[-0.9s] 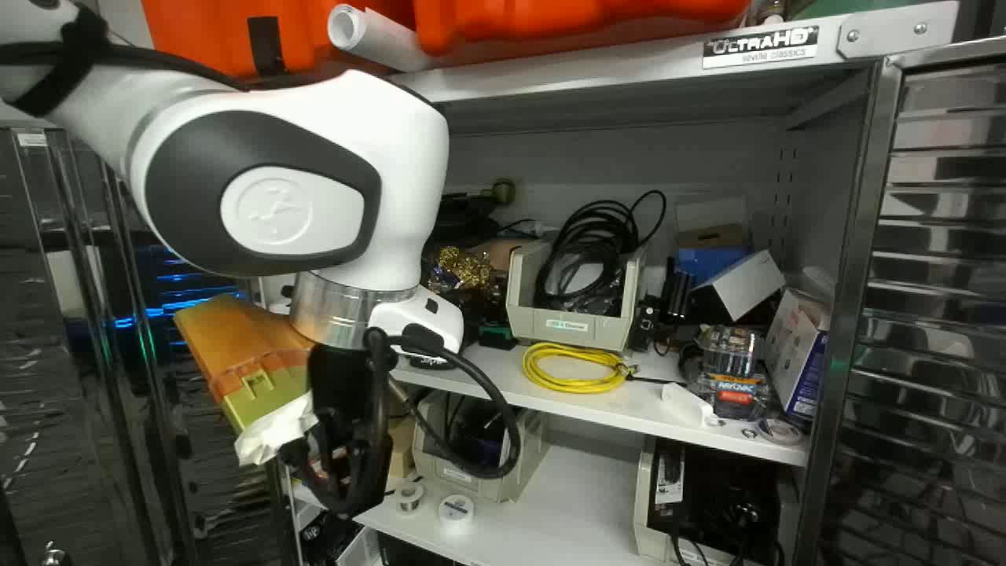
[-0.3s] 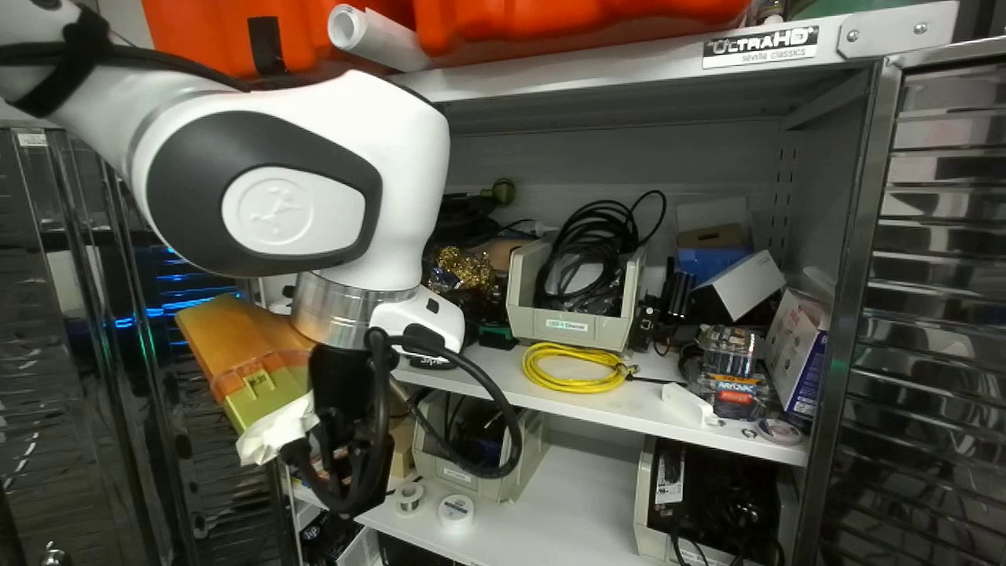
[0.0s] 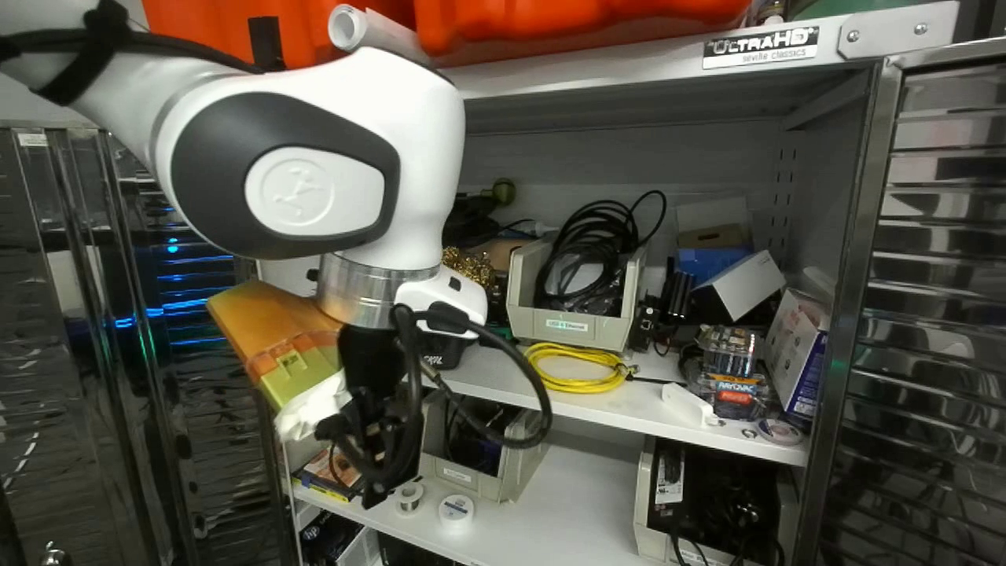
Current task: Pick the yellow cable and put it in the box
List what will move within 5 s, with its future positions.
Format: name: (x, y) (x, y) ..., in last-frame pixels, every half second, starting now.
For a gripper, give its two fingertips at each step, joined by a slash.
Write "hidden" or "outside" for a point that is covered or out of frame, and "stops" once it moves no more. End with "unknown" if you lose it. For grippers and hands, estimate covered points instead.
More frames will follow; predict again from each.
coiled yellow cable: (575, 368) (575, 368) (575, 368) (575, 368) (574, 368) (568, 372) (561, 377) (546, 391) (530, 396) (538, 368) (536, 302)
gripper: (371, 504)/(326, 442) (494, 442)/(440, 395) (571, 431)/(518, 389) (608, 406)/(559, 371) (617, 400)/(570, 370) (619, 398)/(586, 381) (607, 395)/(599, 392) (599, 409)/(589, 404) (587, 409)/(575, 404) (583, 340)/(574, 337) (557, 267)/(551, 265)

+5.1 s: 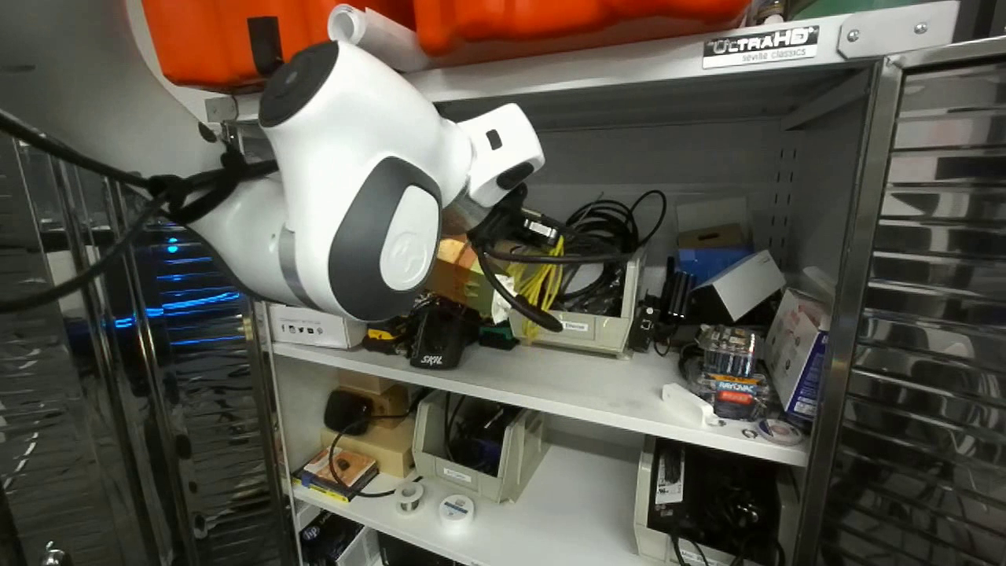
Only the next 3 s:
coiled yellow cable: (536, 285) (556, 254) (572, 264) hidden hidden (577, 286) (582, 285)
gripper: (546, 247)/(540, 245) (570, 208)/(564, 207) (592, 234)/(587, 232) (613, 249)/(608, 247) (605, 260)/(600, 258) (602, 266)/(572, 255) (592, 290)/(544, 271)

